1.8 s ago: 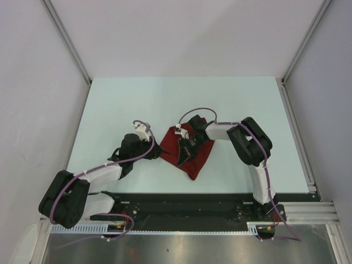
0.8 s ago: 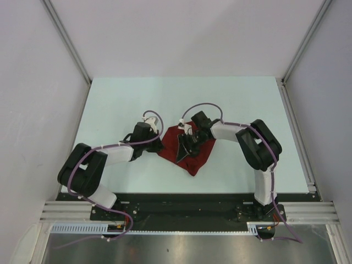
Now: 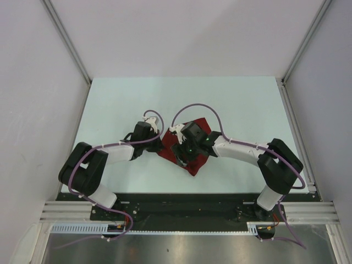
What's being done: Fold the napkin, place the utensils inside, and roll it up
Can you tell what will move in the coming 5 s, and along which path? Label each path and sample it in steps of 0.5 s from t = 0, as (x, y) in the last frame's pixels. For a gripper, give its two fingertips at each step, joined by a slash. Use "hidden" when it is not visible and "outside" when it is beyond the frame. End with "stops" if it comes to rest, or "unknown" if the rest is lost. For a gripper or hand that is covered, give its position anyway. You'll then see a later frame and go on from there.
robot's right gripper: (178, 163)/(187, 156) (180, 161)/(187, 154) (183, 165)/(185, 162) (183, 168)/(183, 168) (183, 165)/(187, 162) (182, 174)/(190, 166) (189, 177)/(196, 170) (197, 170)/(198, 169) (200, 167)/(200, 167) (200, 166)/(206, 163) (184, 156)/(192, 147)

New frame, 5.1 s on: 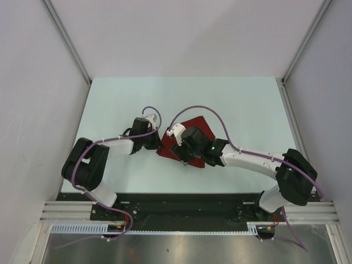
robot's left gripper: (162, 146)/(162, 146) (162, 145)/(162, 145) (162, 145)/(162, 145) (162, 145)/(162, 145) (159, 144)/(163, 143) (149, 148)/(161, 146) (155, 147)/(164, 146) (158, 149)/(164, 149) (162, 149)/(162, 149) stops
robot's right gripper: (179, 157)/(187, 147) (170, 165)/(175, 156) (172, 163)/(177, 154) (175, 161)/(180, 152) (178, 156)/(180, 154) (176, 159)/(177, 158) (176, 161)/(176, 160) (176, 160)/(177, 160) (176, 162)/(180, 158) (173, 163)/(179, 154) (175, 160)/(177, 156)

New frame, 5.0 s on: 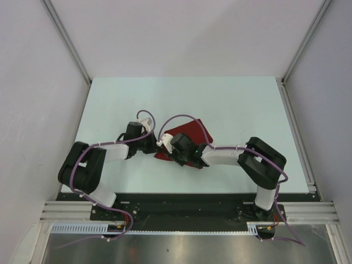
dark red napkin: (186, 145) (187, 151) (189, 154) (192, 153) stops
robot's left gripper: (162, 149)/(162, 149) (150, 146)/(161, 144) (150, 149)/(160, 149) (160, 151)/(169, 154) (164, 152)/(172, 155) (164, 154)/(170, 156) (167, 154)/(167, 154) (169, 152)/(169, 152) (170, 151)/(170, 151) (171, 151)/(171, 151) (164, 145)/(173, 147)
robot's right gripper: (175, 160)/(177, 157) (177, 164)/(177, 164) (178, 166)/(178, 166) (179, 165)/(179, 165) (180, 165)/(180, 165) (180, 164)/(180, 164) (180, 163)/(181, 164) (182, 153)/(189, 149) (179, 165)/(186, 155) (181, 168)/(186, 159) (182, 164)/(184, 162)

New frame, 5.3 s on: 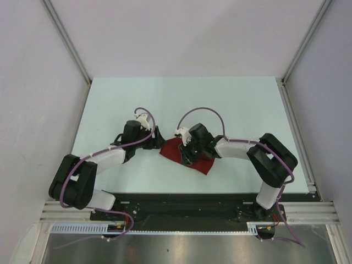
robot's left gripper: (154, 141)/(165, 142) (160, 147)/(169, 146) (167, 147)/(167, 147) (167, 147)/(167, 147) (167, 148)/(167, 148) (168, 148)/(168, 148) (165, 147)/(170, 147) (154, 146)/(163, 145) (157, 144)/(166, 144) (162, 148)/(169, 149) (168, 150)/(168, 150)
robot's right gripper: (182, 164)/(183, 162) (181, 164)/(183, 162) (180, 164)/(186, 159) (174, 154)/(182, 145) (174, 165)/(179, 156) (176, 166)/(181, 158) (179, 161)/(182, 157) (179, 161)/(180, 160) (178, 167)/(179, 167) (181, 163)/(181, 163) (181, 163)/(182, 163)

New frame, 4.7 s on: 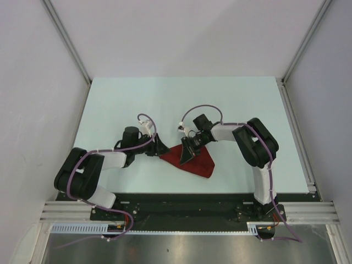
robot's right gripper: (181, 163)/(181, 163) (181, 159)/(184, 158) (173, 159)/(177, 153) (176, 164)/(180, 158) (178, 166)/(183, 159) (179, 164)/(180, 163) (180, 163)/(181, 162) (181, 162)/(182, 161) (181, 161)/(183, 161) (183, 153)/(190, 149) (178, 163)/(183, 154)

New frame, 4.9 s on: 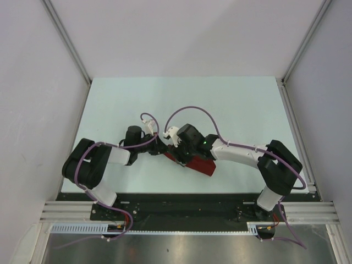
dark red napkin: (194, 157) (194, 157) (193, 156) (191, 161) (191, 164) (193, 166) stops
robot's left gripper: (171, 149)/(171, 149) (171, 149)/(171, 149) (167, 146)/(172, 147) (157, 142)/(165, 142) (160, 144)/(168, 144) (166, 149)/(173, 149) (171, 150)/(175, 150) (175, 150)/(175, 150) (175, 151)/(175, 151) (175, 151)/(175, 151) (170, 149)/(176, 149)
robot's right gripper: (177, 162)/(183, 153) (179, 162)/(185, 154) (181, 161)/(185, 154) (181, 160)/(181, 159) (183, 164)/(184, 163) (184, 163)/(184, 163) (183, 164)/(184, 164) (181, 160)/(188, 156) (178, 167)/(186, 155) (182, 171)/(187, 161) (184, 167)/(185, 165)

